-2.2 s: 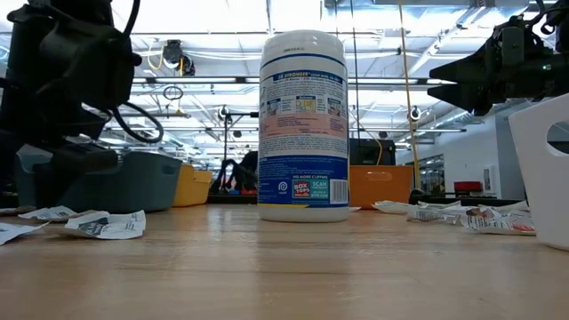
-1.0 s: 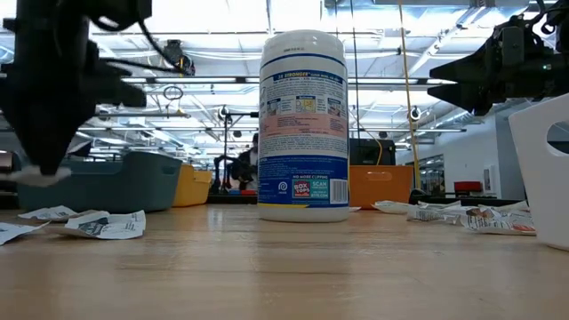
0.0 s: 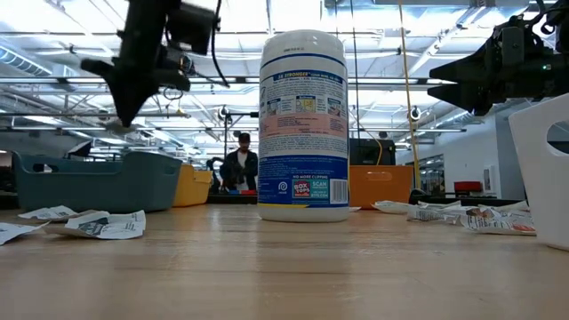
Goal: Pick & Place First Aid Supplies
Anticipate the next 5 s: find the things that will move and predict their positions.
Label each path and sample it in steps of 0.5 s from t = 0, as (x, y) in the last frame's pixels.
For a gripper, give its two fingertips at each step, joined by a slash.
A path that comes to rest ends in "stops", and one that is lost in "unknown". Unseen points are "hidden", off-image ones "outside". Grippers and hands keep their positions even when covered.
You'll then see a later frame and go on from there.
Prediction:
white first aid packet: (119, 127) (145, 147) hidden hidden hidden hidden hidden hidden hidden hidden hidden
white first aid packet: (56, 214) (56, 214) (56, 214) (56, 214) (56, 214) (56, 214) (56, 214) (58, 212) (61, 205) (60, 166) (42, 114)
robot's left gripper: (121, 126)/(121, 126) (156, 151)/(156, 151) (173, 183)/(174, 183) (166, 177)/(186, 177) (166, 145)/(193, 142) (133, 132)/(163, 123) (44, 136)/(82, 129) (45, 201)/(85, 205) (60, 218)/(81, 220) (61, 186)/(64, 186) (47, 128)/(48, 128)

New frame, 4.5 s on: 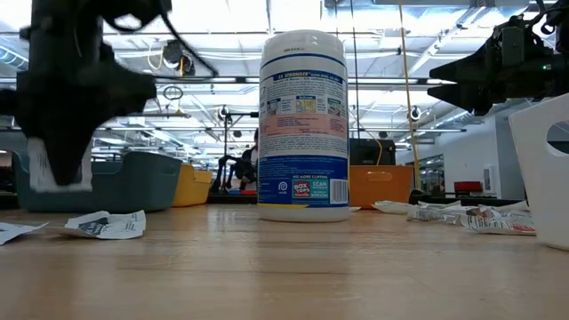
white first aid packet: (60, 166) (42, 114) hidden hidden hidden hidden hidden hidden hidden hidden hidden
robot's left gripper: (61, 186)/(64, 186) (47, 128)/(48, 128) (111, 131)/(111, 131) (154, 137)/(155, 137) (169, 176)/(169, 176) (172, 187)/(181, 186) (169, 159)/(181, 152) (168, 133)/(163, 124) (138, 116)/(112, 95) (121, 138)/(86, 108) (133, 210)/(105, 210)

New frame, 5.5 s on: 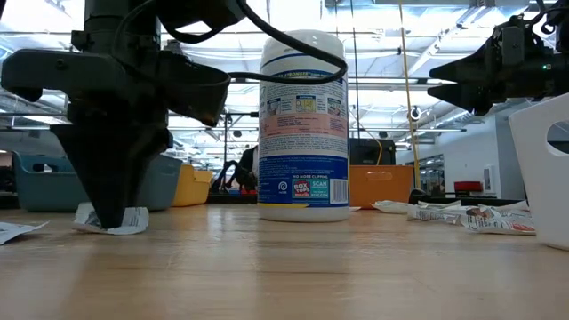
white first aid packet: (110, 220) (114, 145) (128, 147) (142, 149) hidden hidden hidden hidden hidden hidden hidden
robot's left gripper: (126, 222)/(118, 224) (122, 149)/(122, 149) (141, 120)/(141, 120) (148, 147)/(148, 147) (166, 177)/(166, 177) (182, 179)/(187, 178) (179, 149)/(200, 147) (163, 136)/(191, 133) (124, 124)/(157, 120) (79, 107)/(116, 93) outside

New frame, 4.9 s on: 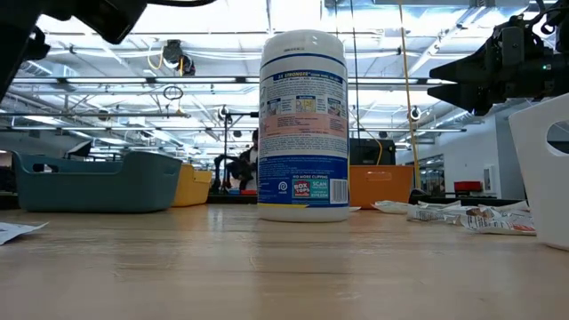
white first aid packet: (9, 232) (5, 232) (6, 221) (50, 137) (113, 113) (154, 130) hidden hidden hidden hidden hidden
robot's left gripper: outside/(6, 86) outside outside (44, 148)/(44, 146) (99, 106)/(99, 105) (166, 139)/(166, 138) (154, 156)/(154, 156) (161, 191)/(161, 191) (167, 184)/(178, 184) (149, 171)/(176, 172) (140, 147)/(174, 145)

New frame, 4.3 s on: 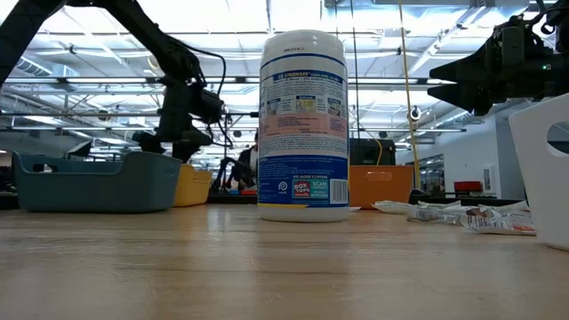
white first aid packet: hidden hidden hidden hidden hidden hidden hidden hidden hidden (64, 146) (123, 145)
robot's left gripper: (152, 178)/(174, 179) (153, 151)/(184, 150) (113, 143)/(152, 138) (15, 134)/(57, 130) outside outside outside outside outside (53, 149)/(53, 149) (129, 148)/(129, 148)

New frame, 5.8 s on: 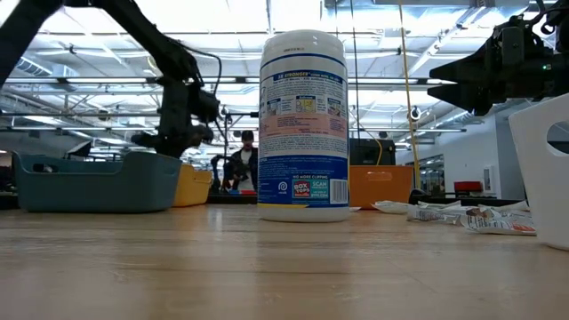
robot's left gripper: (168, 175)/(168, 175) (161, 181)/(168, 180) (156, 148)/(180, 147) (115, 143)/(140, 139) (6, 134)/(39, 131) outside outside outside outside outside (73, 127)/(74, 126)

